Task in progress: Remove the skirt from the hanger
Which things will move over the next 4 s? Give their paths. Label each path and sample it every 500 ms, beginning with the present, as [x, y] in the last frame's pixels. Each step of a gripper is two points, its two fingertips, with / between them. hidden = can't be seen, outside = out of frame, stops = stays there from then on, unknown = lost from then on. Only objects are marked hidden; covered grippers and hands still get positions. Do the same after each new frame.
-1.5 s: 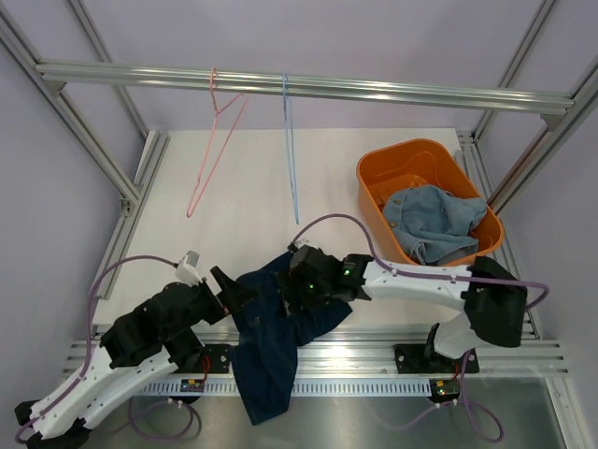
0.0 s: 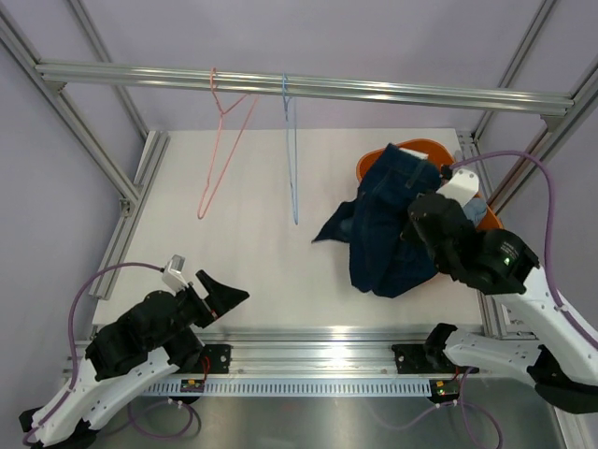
dark blue denim skirt: [388, 223] [423, 191] [449, 159] [428, 199] [424, 216] stops
robot's left gripper: [230, 304]/[246, 292] [230, 306]/[246, 294] [232, 305]/[248, 294] [235, 306]/[251, 295] [238, 307]/[253, 296] [241, 309]/[256, 298] [267, 302]/[274, 293] [278, 293]/[261, 294] [265, 296]/[233, 306]
robot's right gripper: [406, 217]/[408, 217] [446, 172]/[448, 173] [476, 132]/[478, 133] [437, 192]/[439, 193] [423, 220]/[425, 222] [413, 204]/[439, 225] [405, 218]/[426, 229] [378, 273]/[382, 268] [378, 278]/[370, 277]

